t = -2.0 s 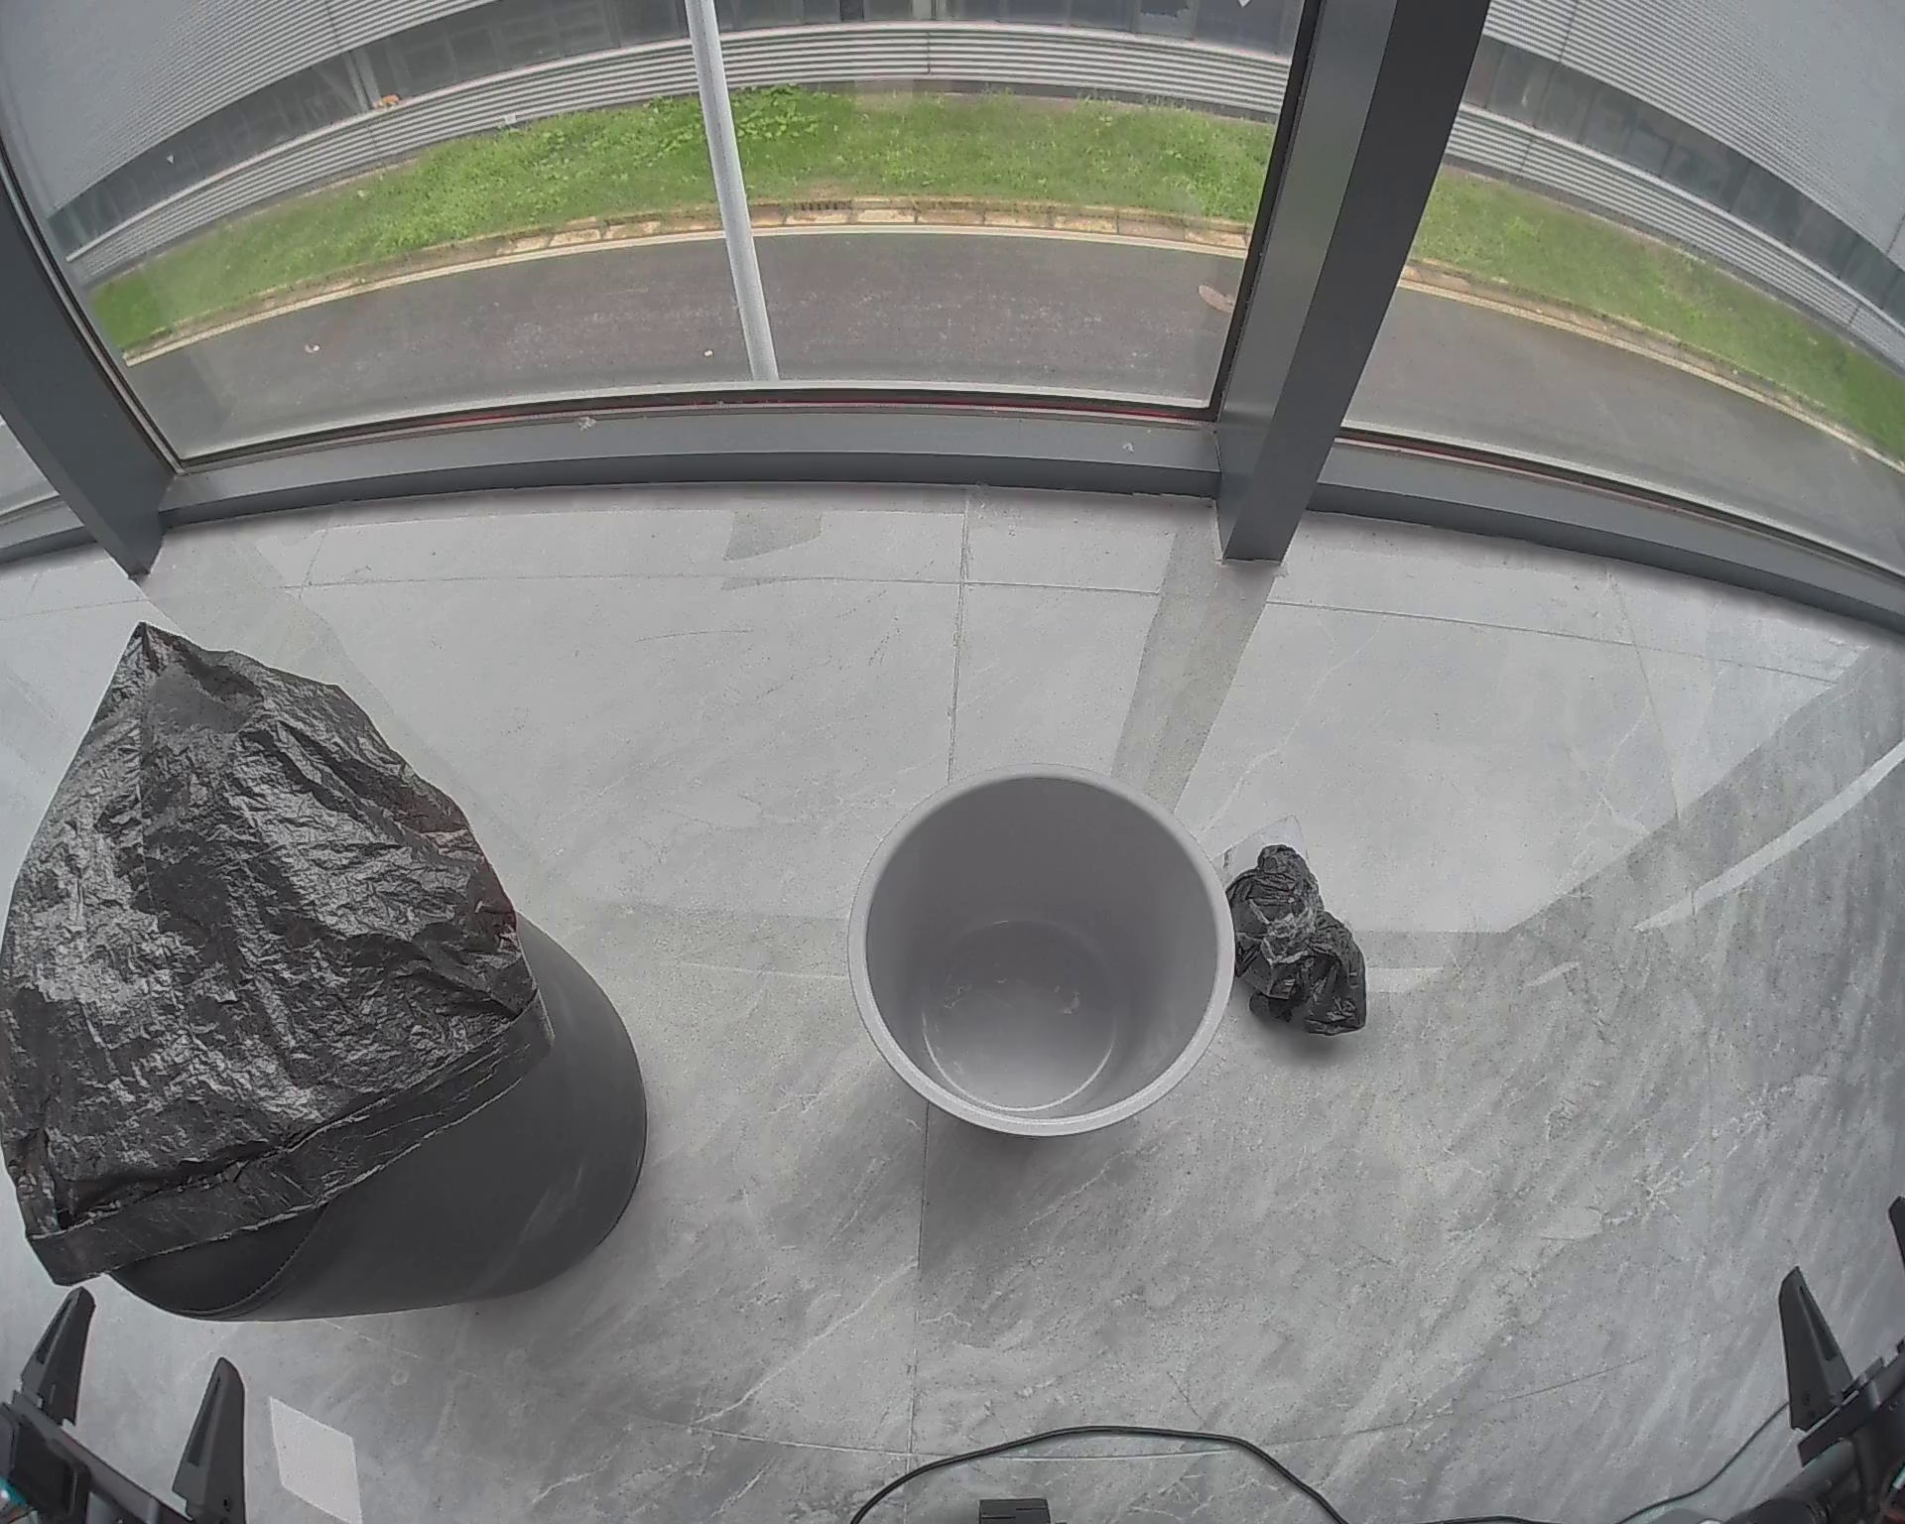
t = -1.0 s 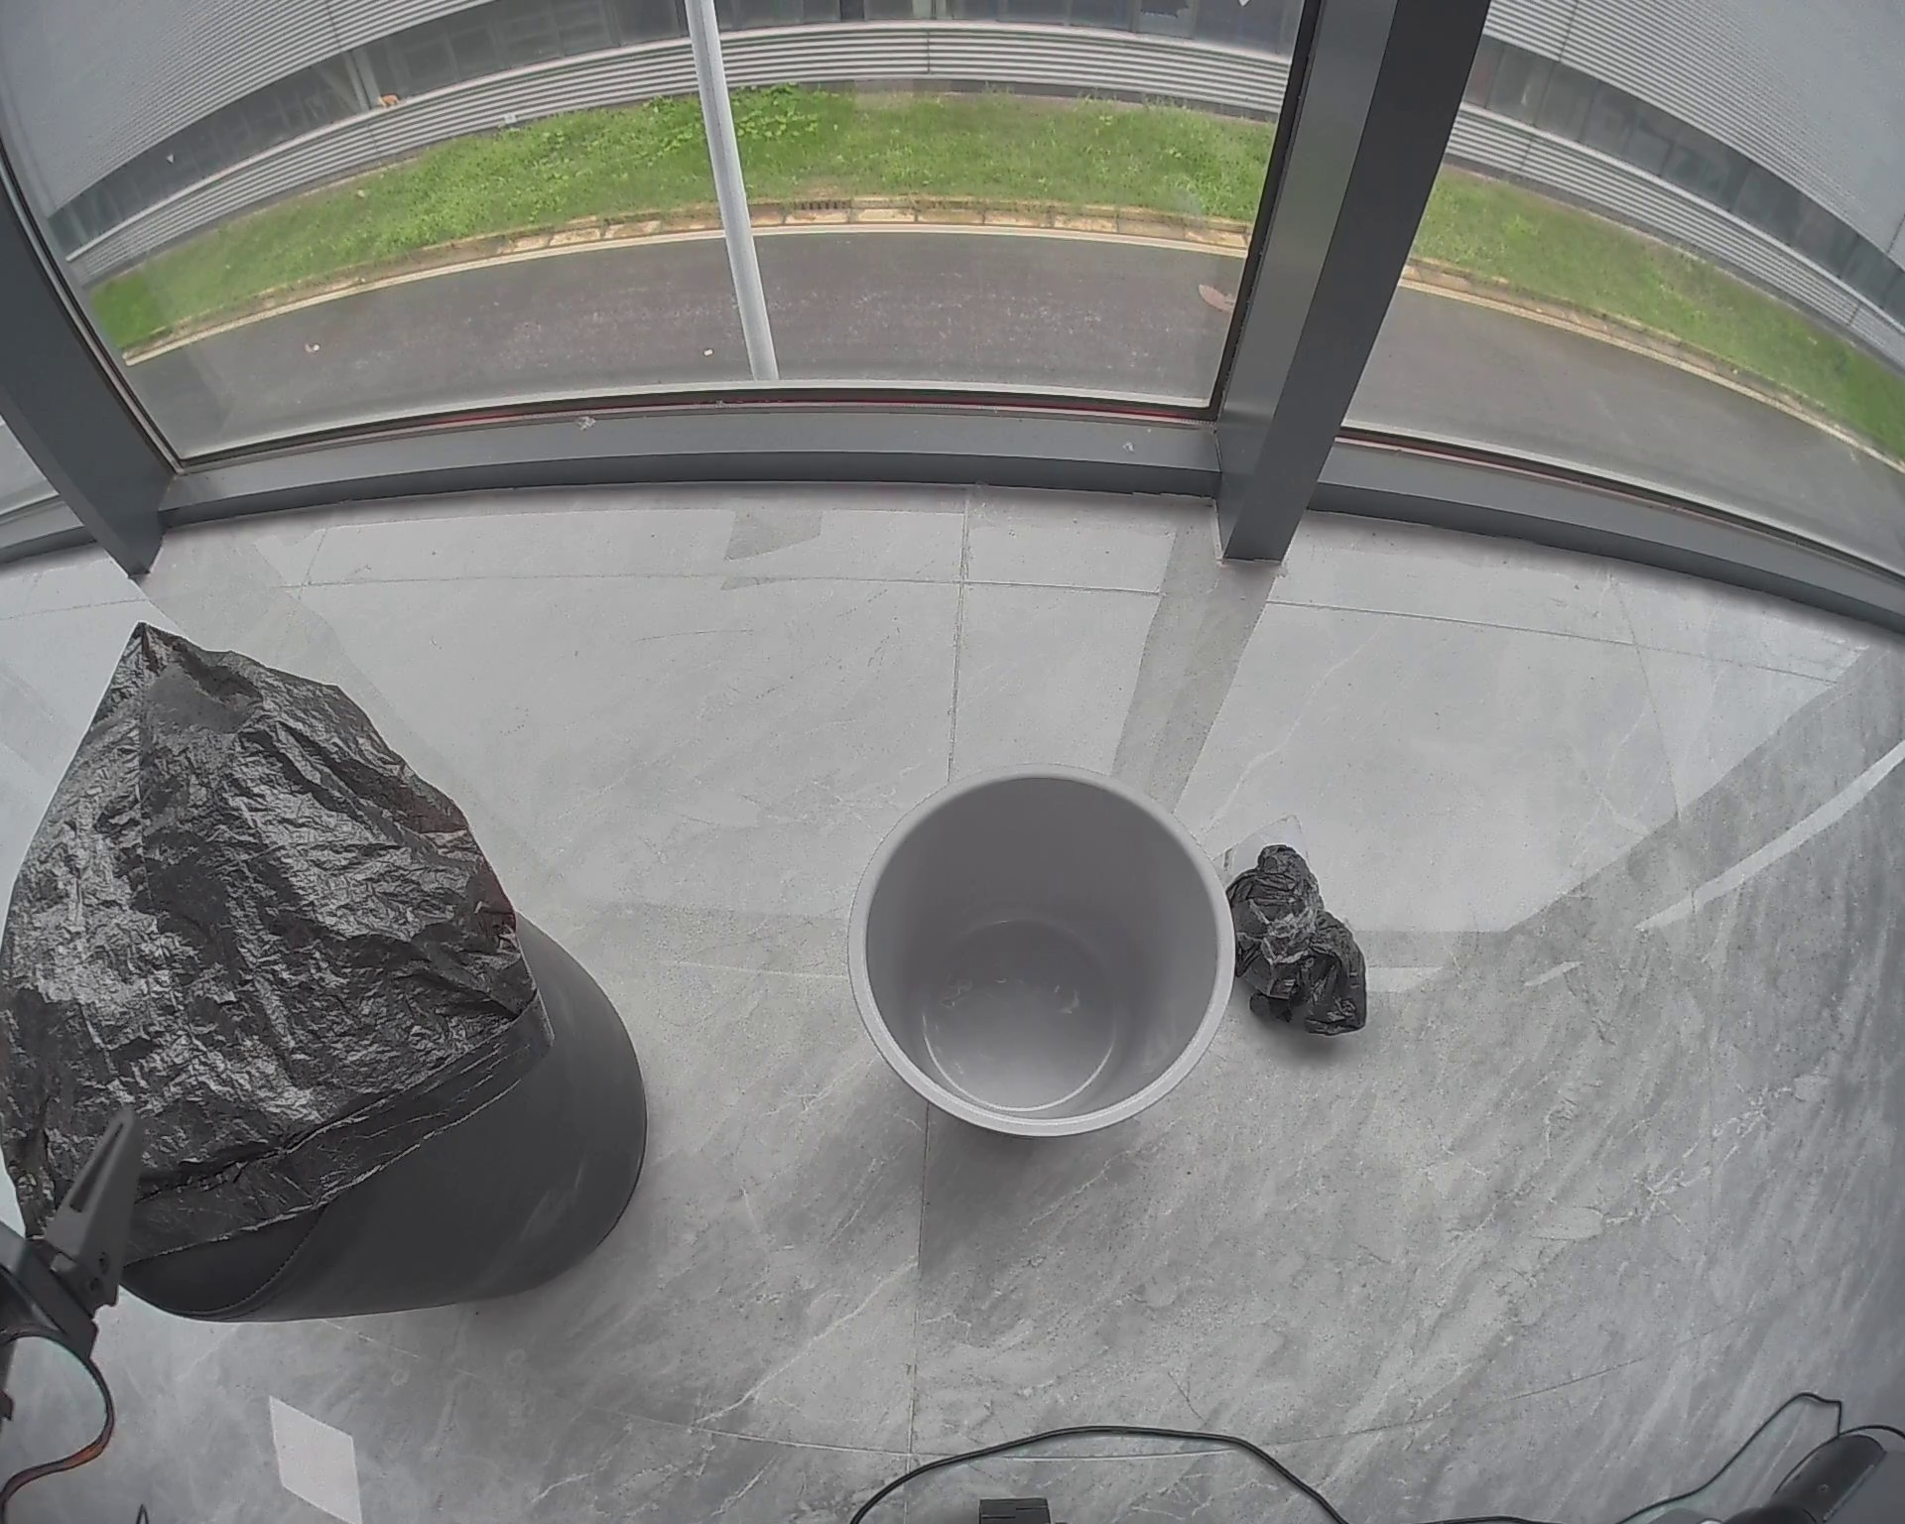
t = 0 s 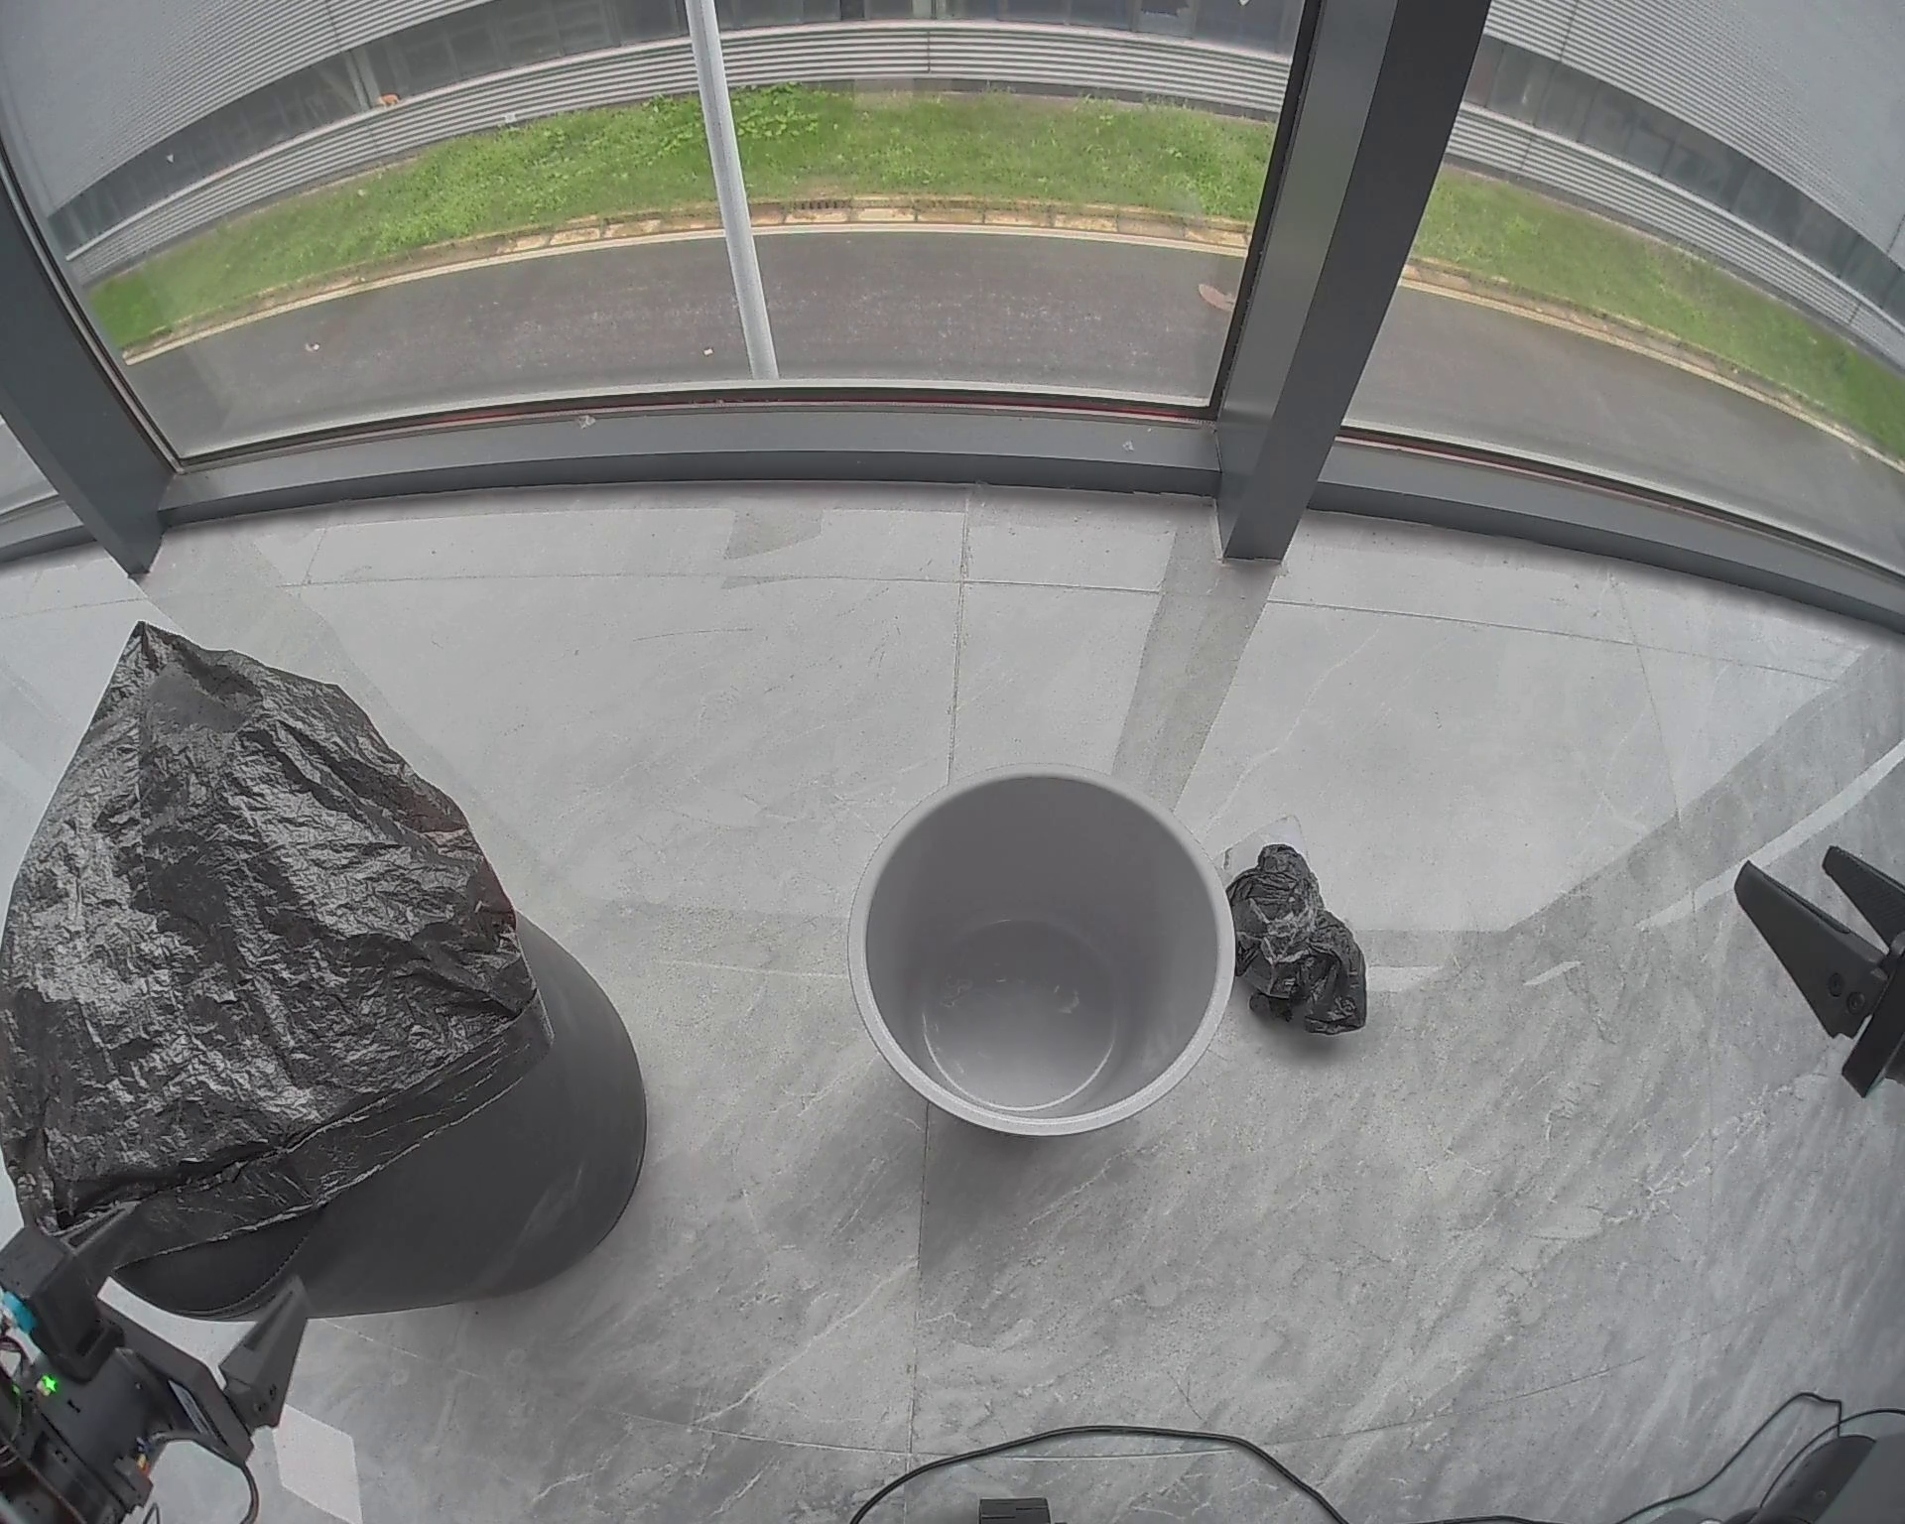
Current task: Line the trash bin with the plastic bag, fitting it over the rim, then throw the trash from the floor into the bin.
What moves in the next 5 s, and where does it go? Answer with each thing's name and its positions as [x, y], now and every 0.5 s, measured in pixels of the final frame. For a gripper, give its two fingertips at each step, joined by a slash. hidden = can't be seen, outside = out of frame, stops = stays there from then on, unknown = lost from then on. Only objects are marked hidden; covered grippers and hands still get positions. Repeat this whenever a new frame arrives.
large black plastic bag: [250, 958] [250, 958] [250, 958] [250, 958] [256, 921] [265, 858] [275, 795] [278, 780] stops
robot's left gripper: [145, 1211]/[295, 1284] [198, 1096]/[360, 1231] [254, 890]/[455, 971] [367, 1006]/[582, 1070] [385, 1022]/[597, 1075] [399, 1039]/[606, 1095] [408, 970]/[613, 1033] [418, 934]/[601, 898] [421, 908]/[614, 927] [502, 847]/[692, 981] [471, 943]/[652, 1070]
robot's right gripper: [1755, 874]/[1835, 858] [1687, 886]/[1782, 869] [1615, 832]/[1725, 828] [1578, 853]/[1694, 846] [1570, 864]/[1687, 856] [1566, 876]/[1684, 865] [1561, 878]/[1680, 867] [1551, 889]/[1671, 878] [1549, 895]/[1669, 883] [1556, 892]/[1675, 881] [1559, 876]/[1678, 868]

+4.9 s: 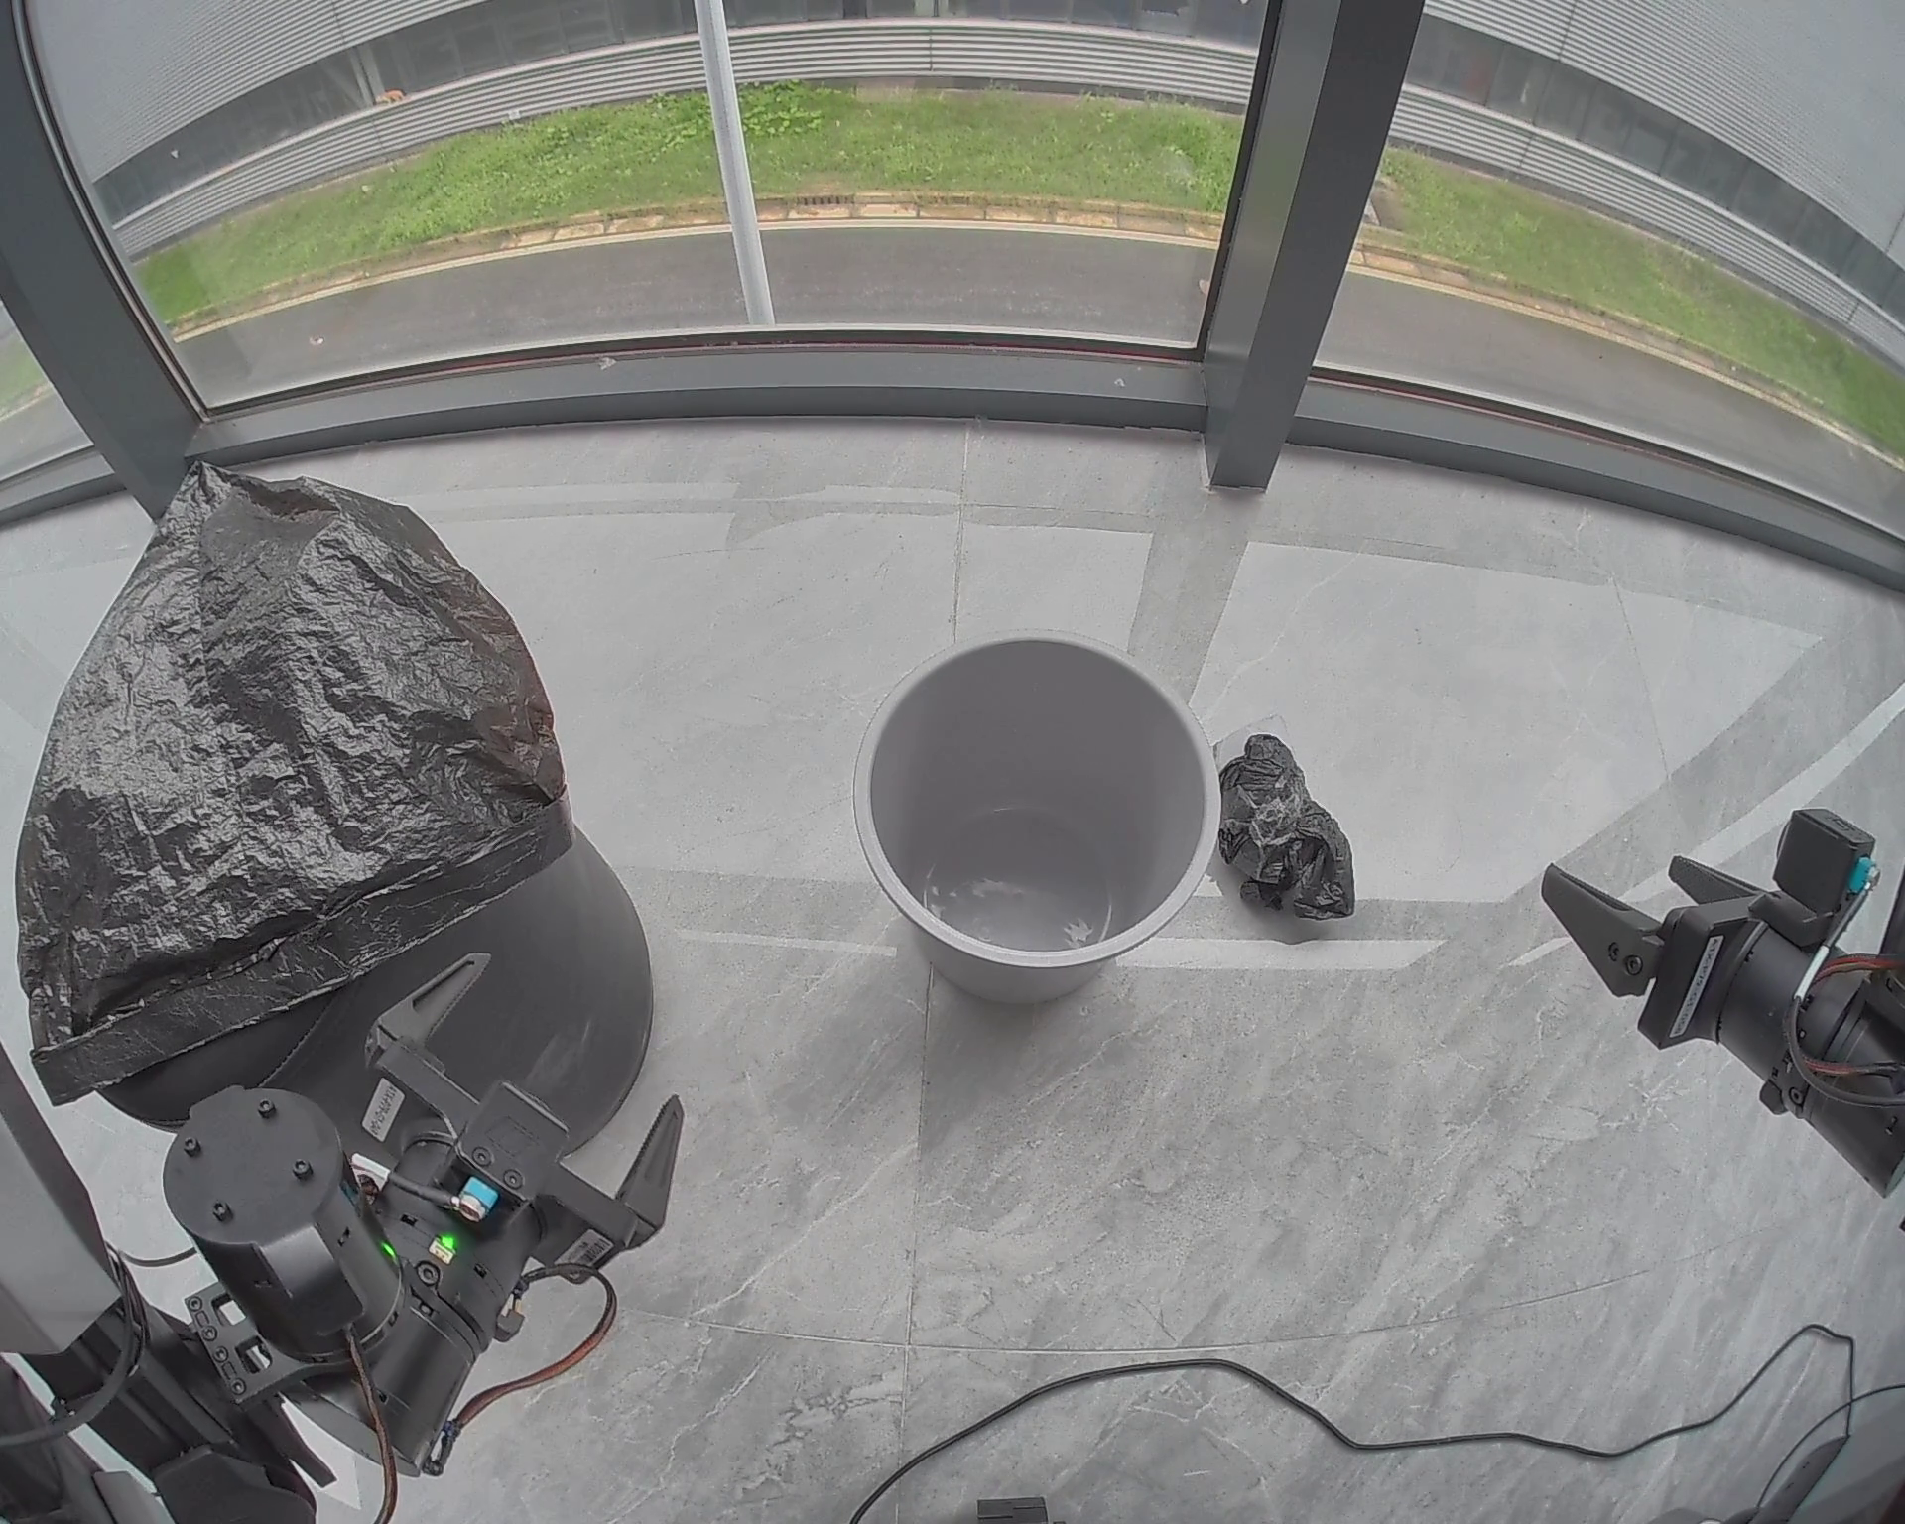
large black plastic bag: [283, 774] [283, 774] [283, 774] [283, 774] [283, 771] [283, 768] [283, 764] [283, 758] [280, 750] [265, 744] [250, 732]
robot's left gripper: [493, 967]/[672, 1102] [449, 795]/[623, 920] [405, 746]/[551, 882] [414, 745]/[551, 876] [405, 731]/[541, 857] [391, 708]/[531, 832] [381, 675]/[526, 793] [372, 652]/[522, 764] [358, 628]/[513, 738] [398, 652]/[446, 684] [391, 604]/[399, 609]

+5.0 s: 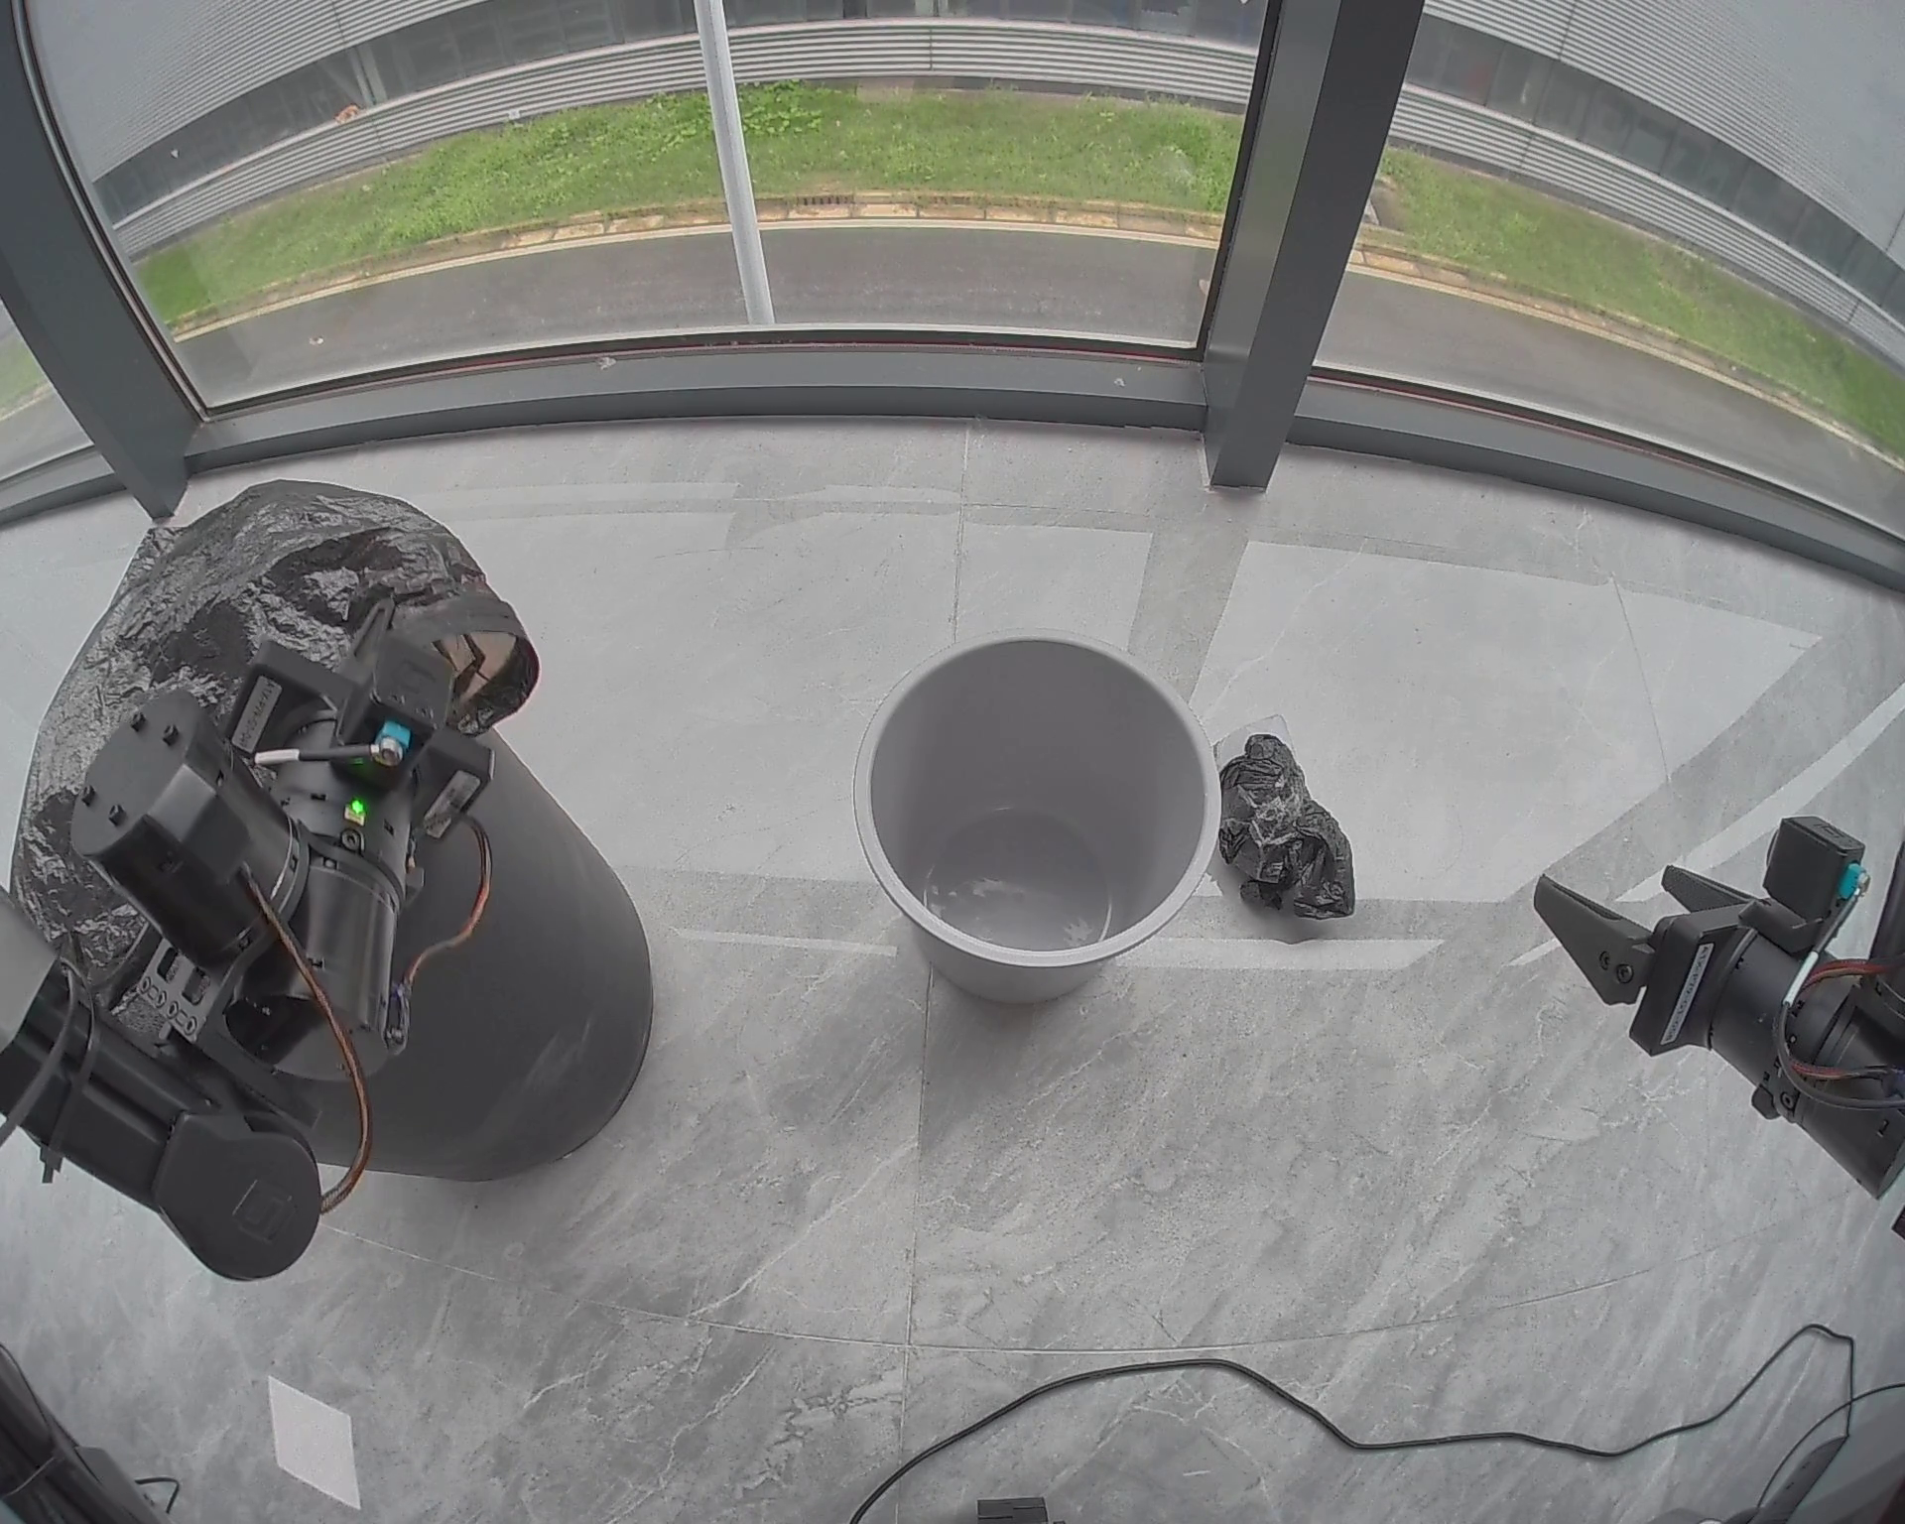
large black plastic bag: [250, 732] [248, 631] [300, 651] [367, 597] [583, 511] [731, 455] [718, 416] [723, 433] [747, 432] [781, 439] [814, 473]
robot's left gripper: [391, 604]/[399, 609] [332, 381]/[340, 382] [427, 375]/[435, 376] [438, 228]/[447, 222] [647, 161]/[653, 150] [649, 118]/[655, 105] [634, 111]/[641, 99] [640, 127]/[646, 114] [659, 107]/[663, 93] [730, 139]/[735, 123] [733, 157]/[740, 142]
robot's right gripper: [1550, 887]/[1670, 878] [1553, 882]/[1672, 872] [1533, 857]/[1647, 854] [1407, 799]/[1507, 806] [1208, 781]/[1333, 780] [1111, 828]/[1252, 813] [1109, 830]/[1251, 815] [1106, 856]/[1248, 837] [982, 940]/[1141, 899] [838, 962]/[1018, 919] [833, 981]/[1012, 936]

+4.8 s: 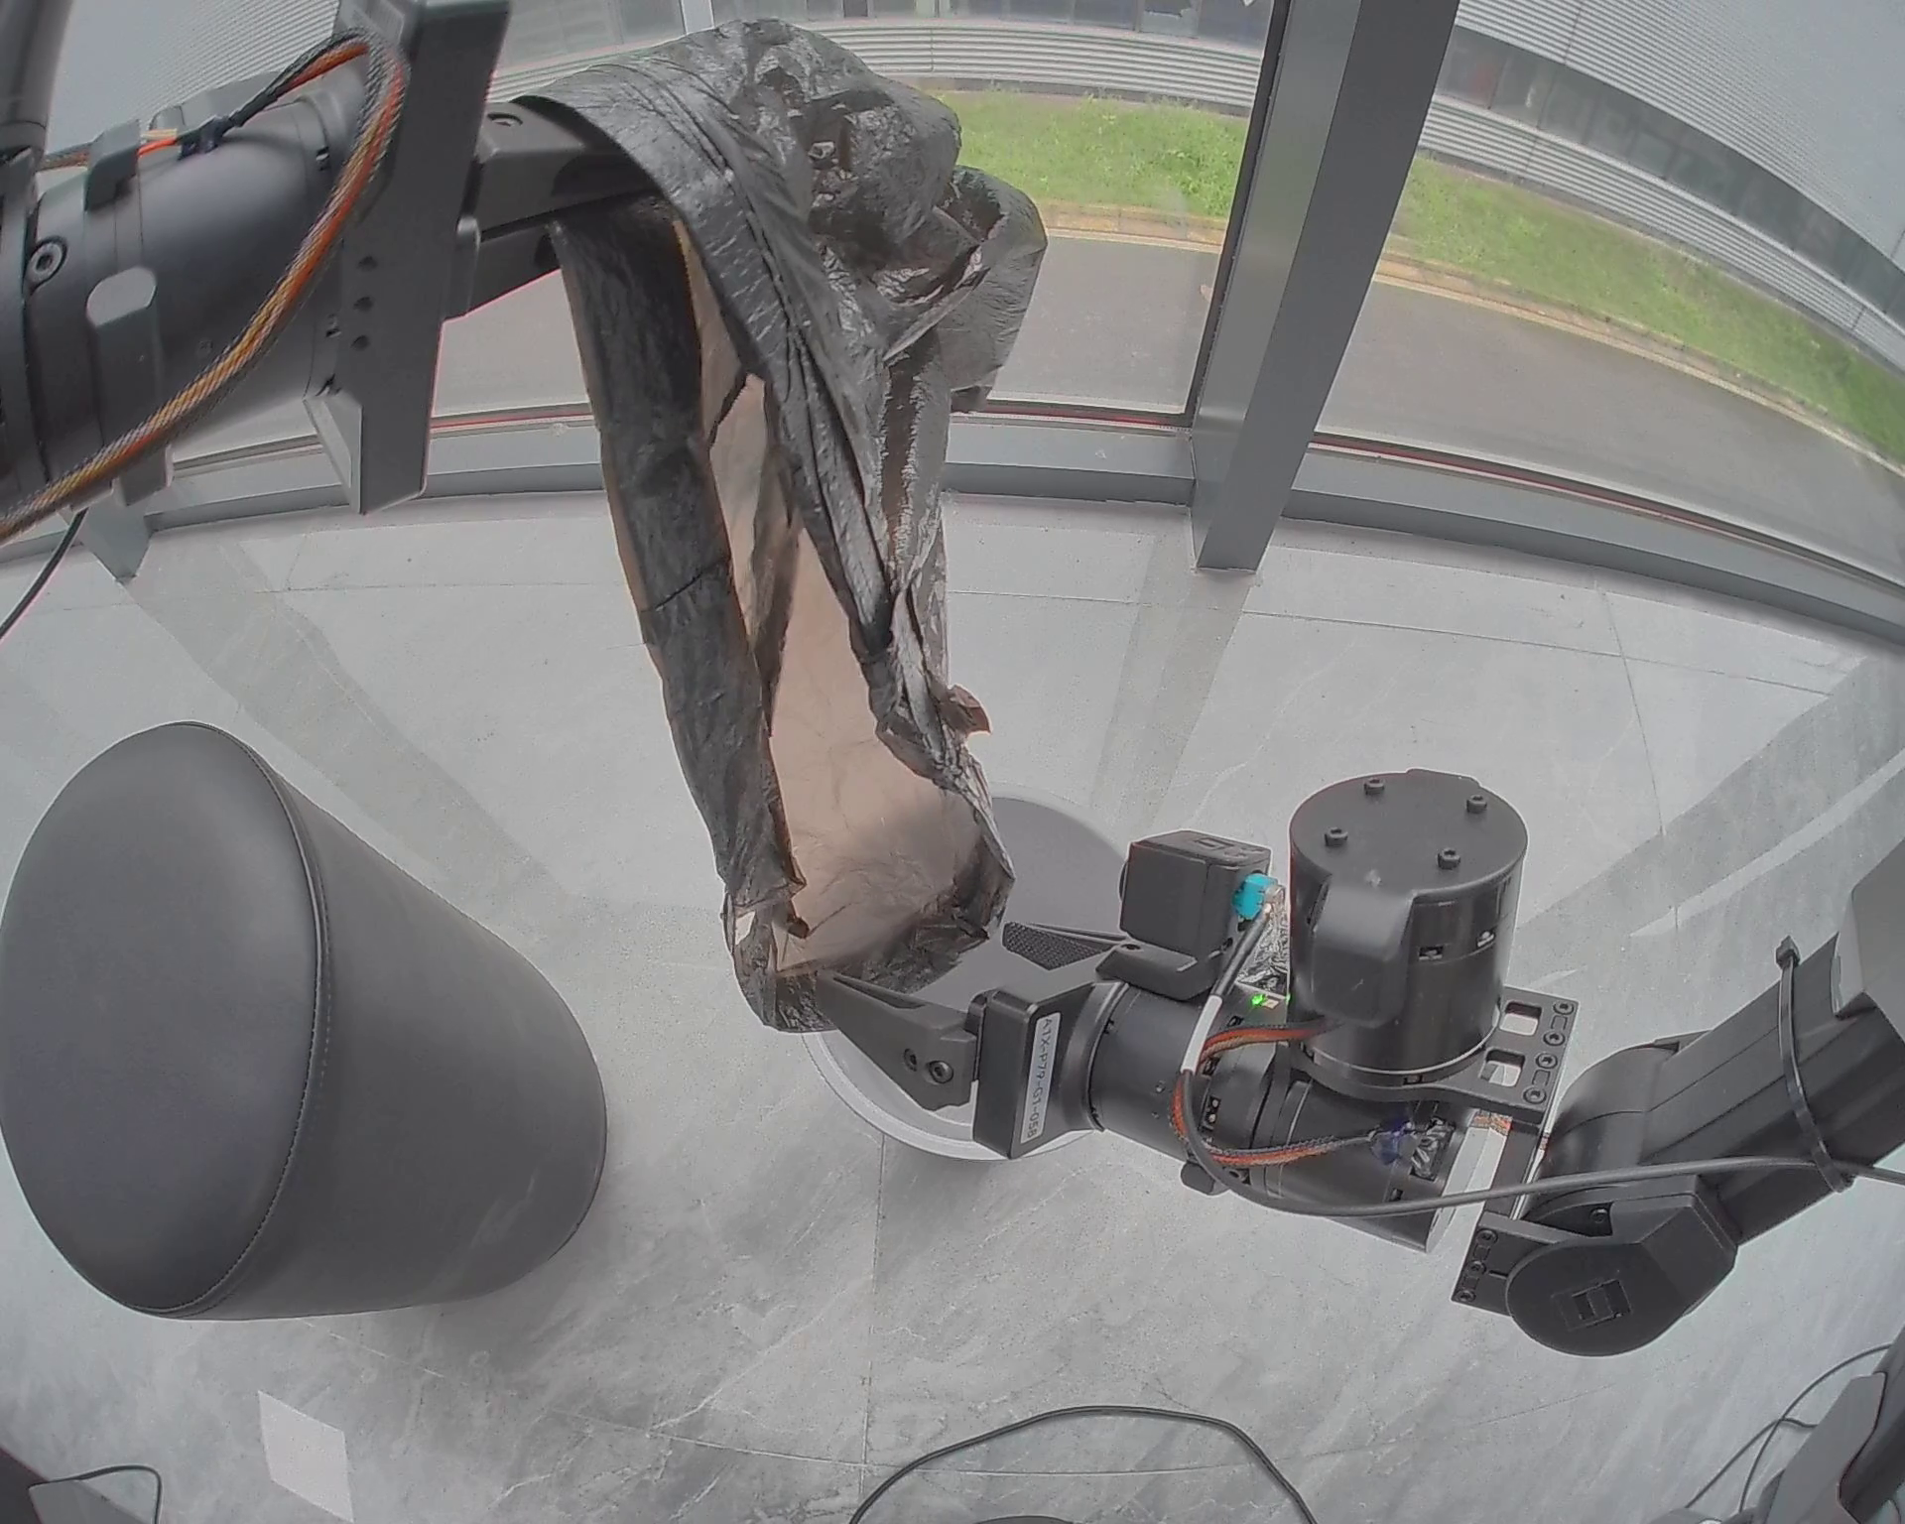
large black plastic bag: [819, 476] [807, 468] [798, 458] [802, 442] [811, 469] [872, 640] [950, 815] [1005, 955] [989, 1044] [967, 1085] [951, 1039]
robot's left gripper: [734, 153]/[740, 138] [733, 158]/[740, 143] [771, 120]/[777, 103] [767, 59]/[771, 40] [755, 81]/[760, 62] [855, 364]/[859, 347] [884, 712]/[888, 700] [884, 976]/[890, 969] [865, 1128]/[871, 1123] [885, 1161]/[891, 1156] [873, 1064]/[877, 1059]
robot's right gripper: [831, 979]/[1011, 934] [832, 982]/[1011, 937] [776, 922]/[964, 890] [790, 861]/[947, 846] [879, 856]/[888, 855] [1008, 938]/[1016, 937] [1144, 907]/[1150, 911] [1172, 959]/[1178, 963] [1129, 1058]/[1136, 1061] [1086, 1091]/[1092, 1094] [1055, 1014]/[1061, 1017]

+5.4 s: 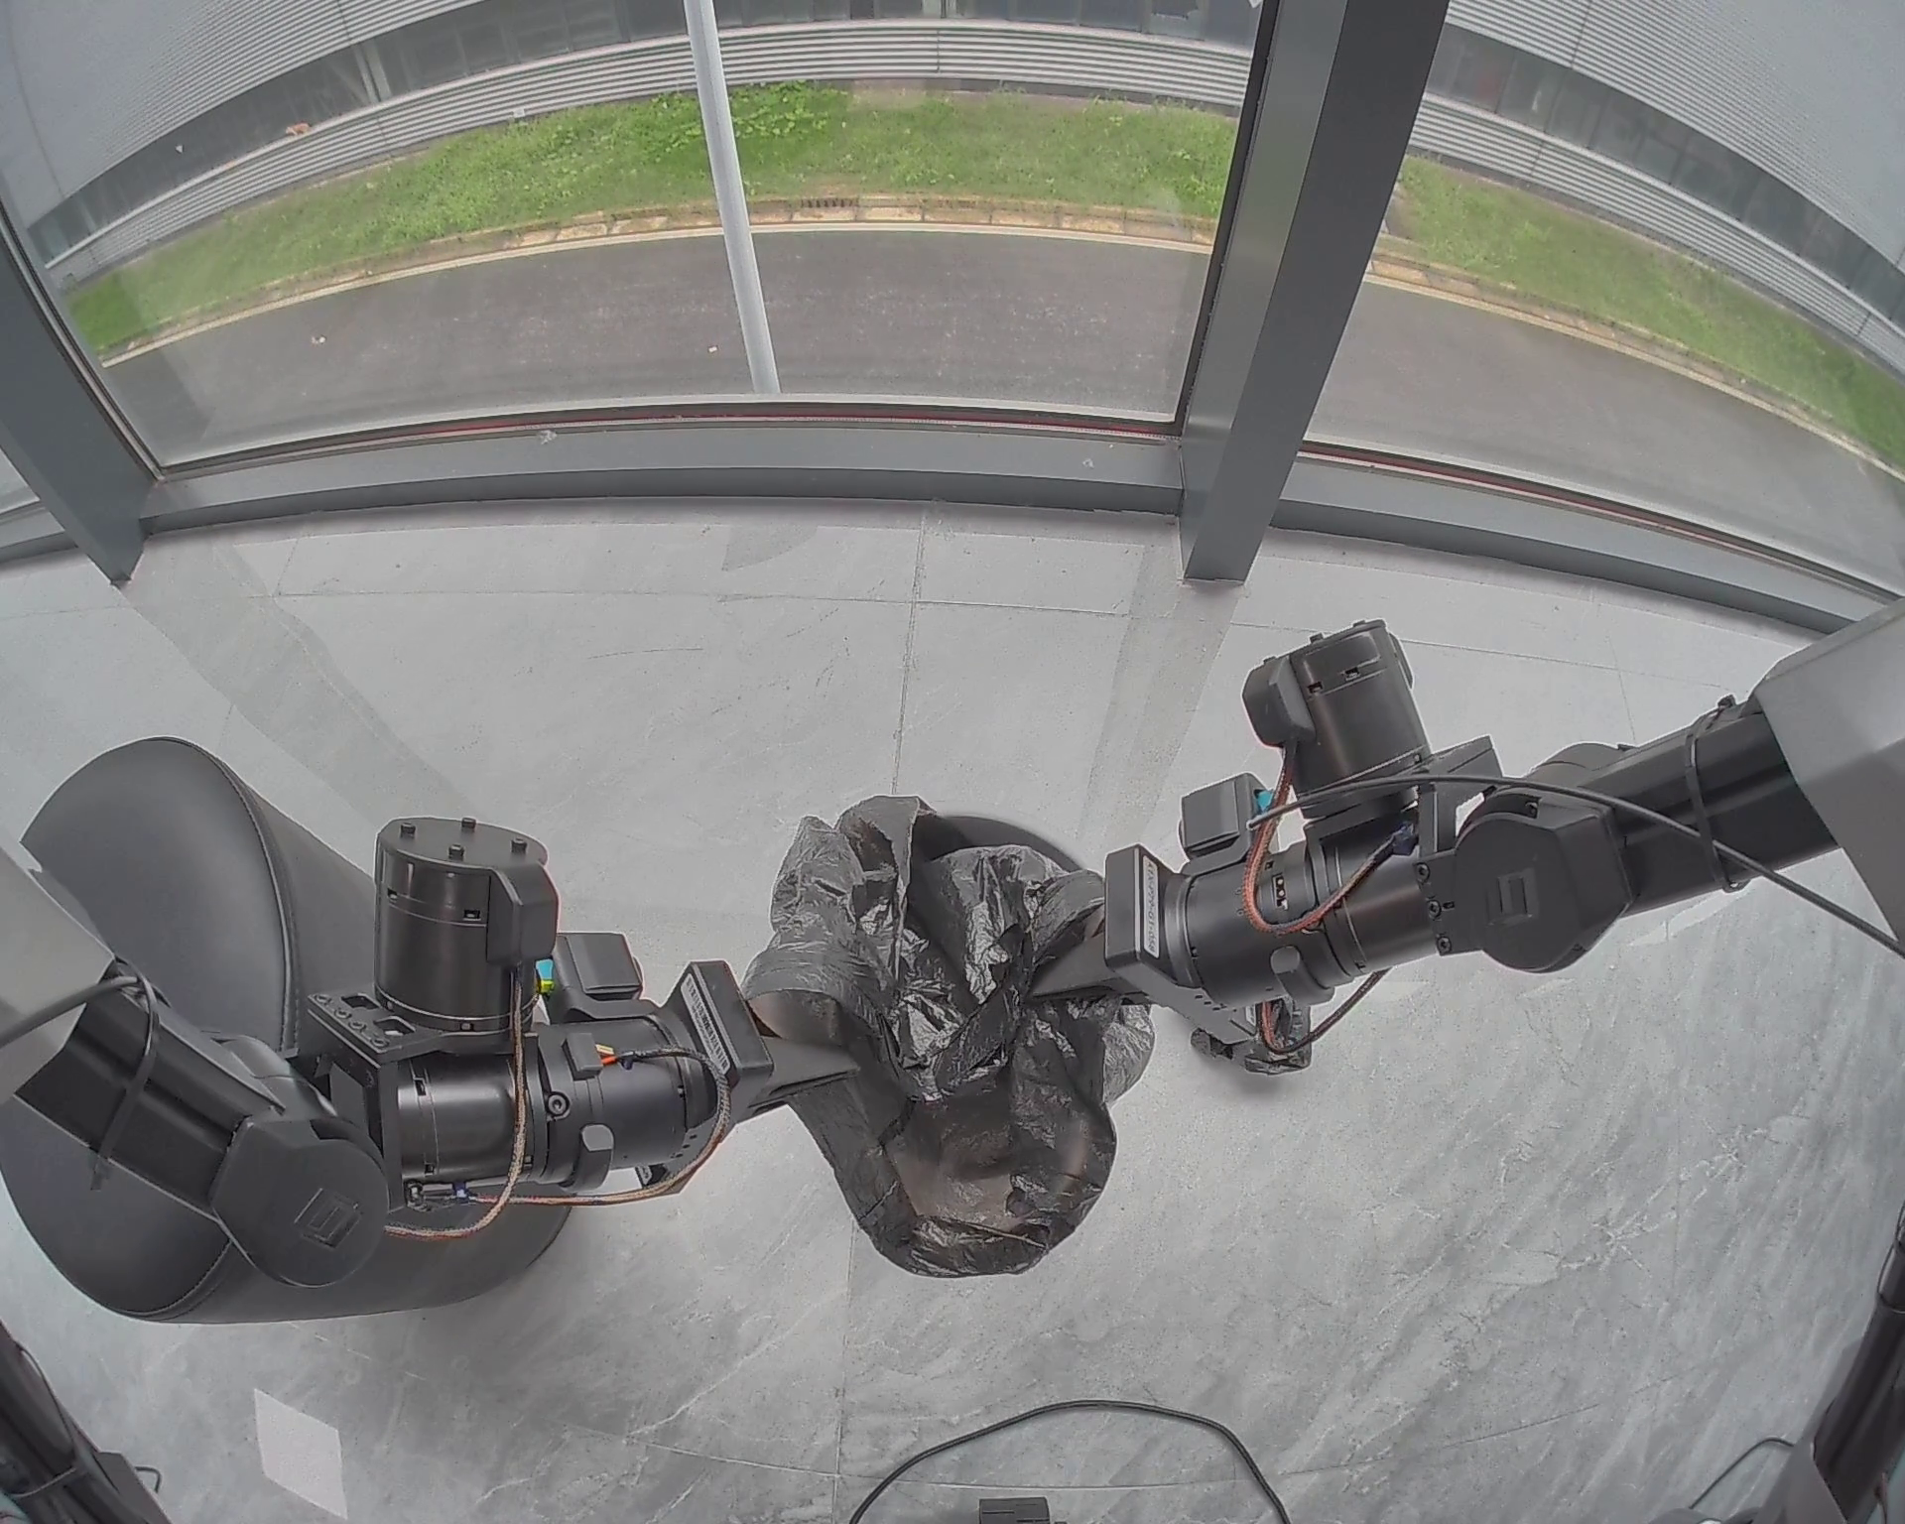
robot's left gripper: [851, 1066]/[855, 1061] [802, 1036]/[806, 1031] [763, 1030]/[767, 1024] [760, 1020]/[764, 1015] [752, 1019]/[756, 1015] [746, 1003]/[750, 999] [746, 979]/[750, 975] [737, 949]/[741, 946] [743, 945]/[747, 942] stops
robot's right gripper: [1030, 990]/[1035, 993] [1008, 1013]/[1014, 1015] [988, 997]/[993, 1000] [1015, 937]/[1020, 940] [1086, 962]/[1091, 964] [1149, 976]/[1154, 978] [1153, 961]/[1157, 963] [1151, 949]/[1156, 951] [1176, 964]/[1181, 966] [1166, 979]/[1171, 981] [1120, 961]/[1219, 992]

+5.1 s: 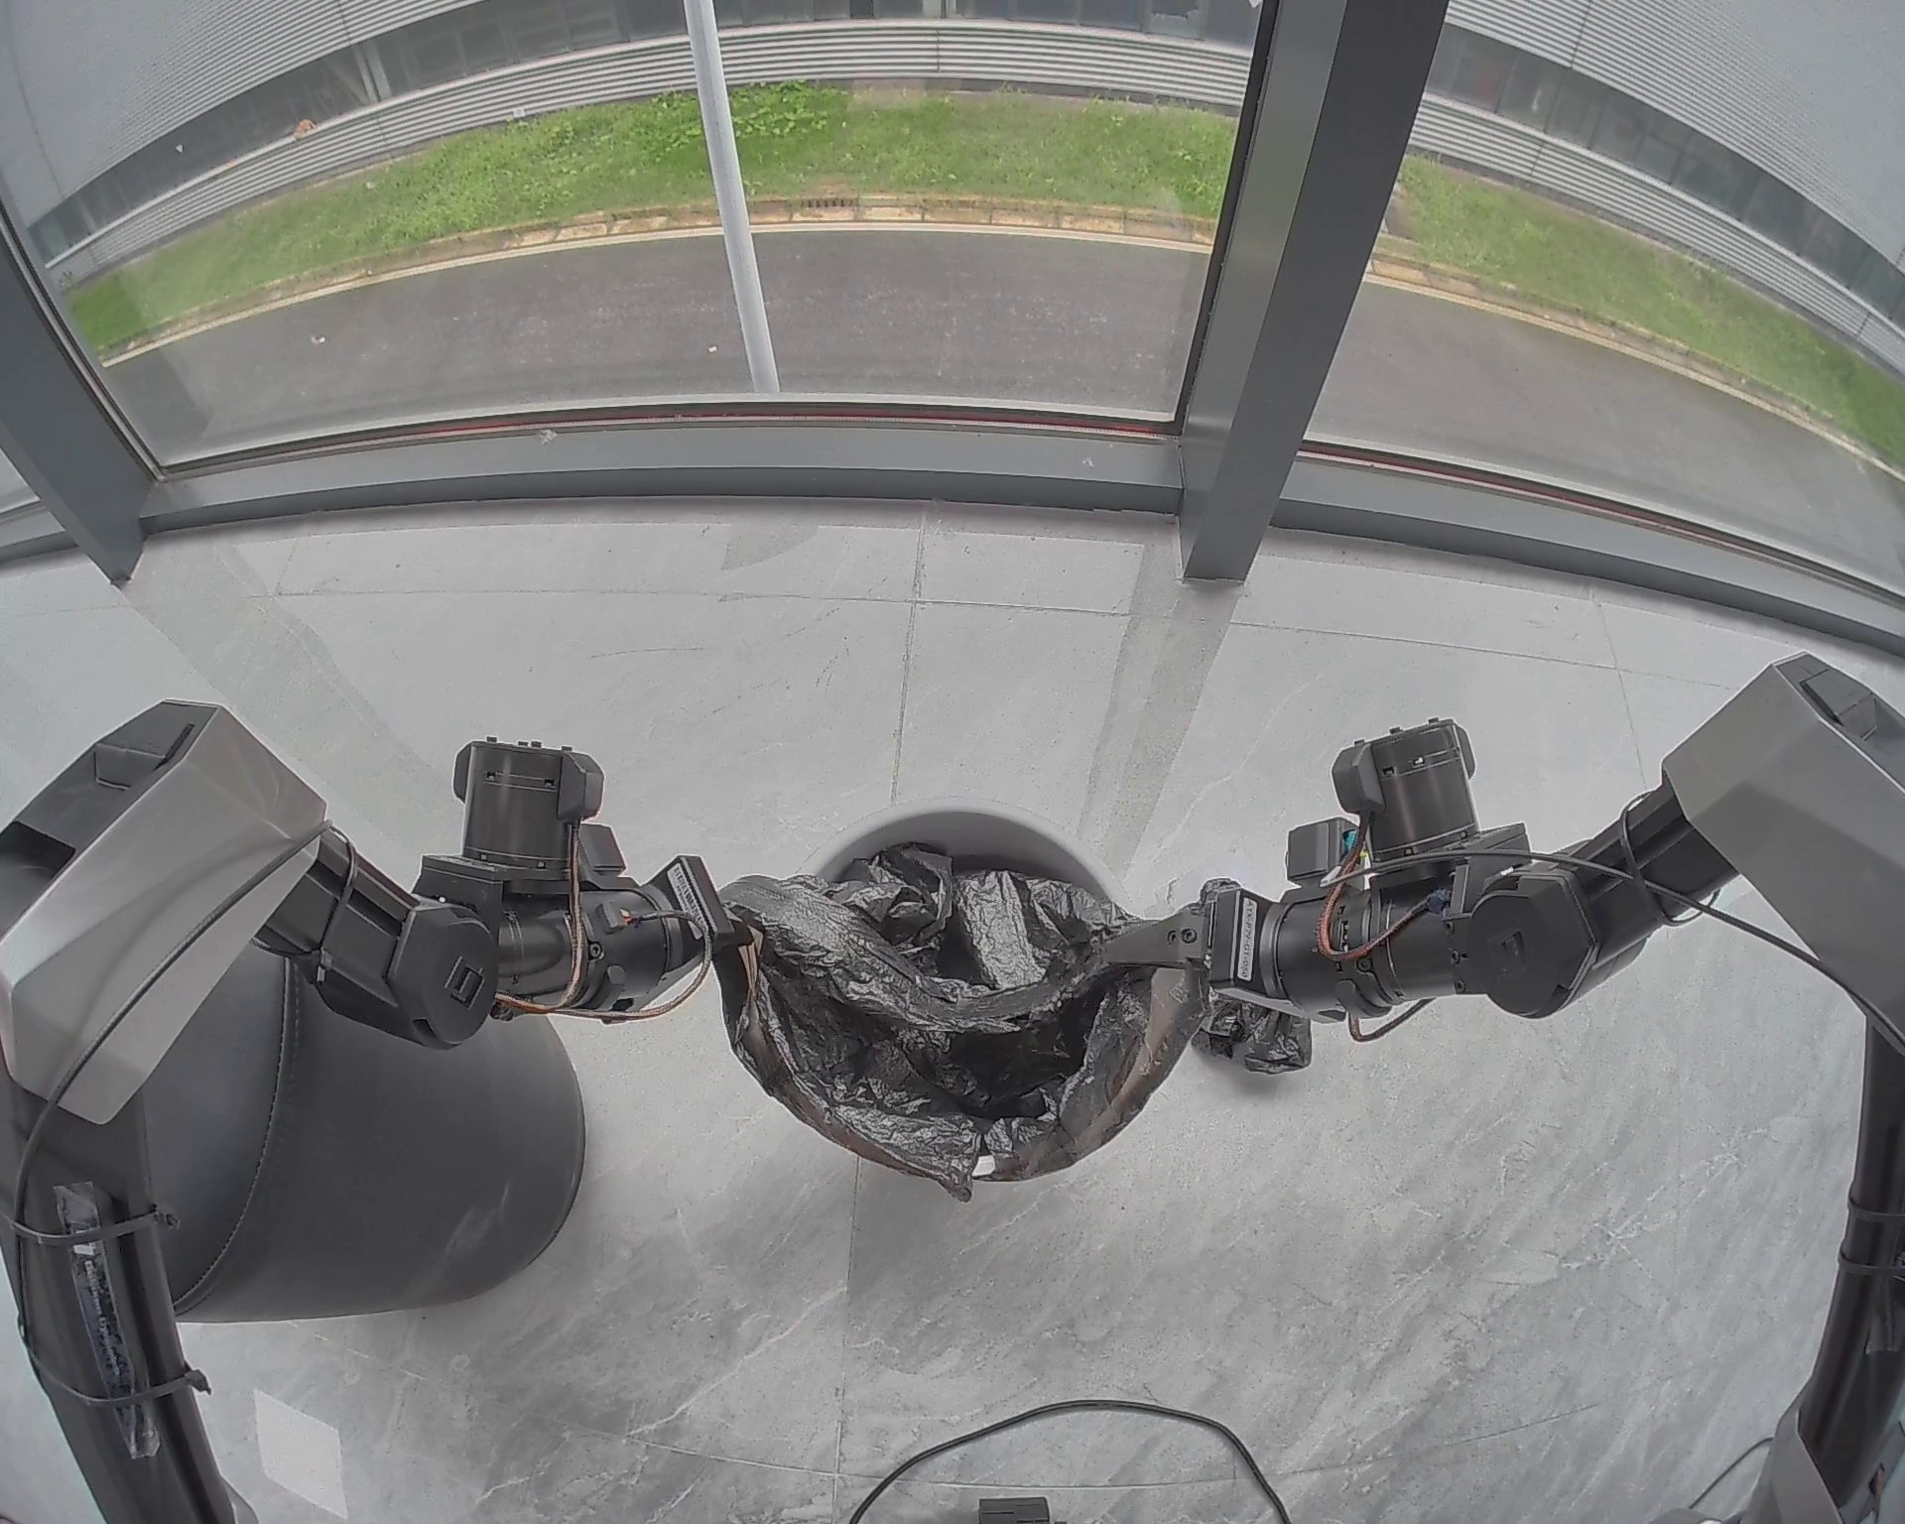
large black plastic bag: [956, 1015] [952, 1018] [942, 1061] [931, 1107] [930, 1116] [931, 1111] [932, 1106] [933, 1103] [939, 1095] [946, 1088] [949, 1083]
robot's left gripper: [749, 935]/[753, 931] [737, 922]/[742, 919] [744, 926]/[748, 923] [755, 934]/[760, 931] [766, 934]/[770, 930] [795, 919]/[800, 915] stops
robot's right gripper: [1117, 956]/[1224, 989] [1105, 888]/[1215, 922] [1026, 910]/[1146, 930] [993, 980]/[1122, 979] [926, 1089]/[1070, 1039] [903, 1152]/[1044, 1091] [895, 1153]/[1031, 1095] [900, 1111]/[1034, 1056] [966, 1085]/[974, 1081] [994, 1053]/[1002, 1049] [1072, 964]/[1080, 961]

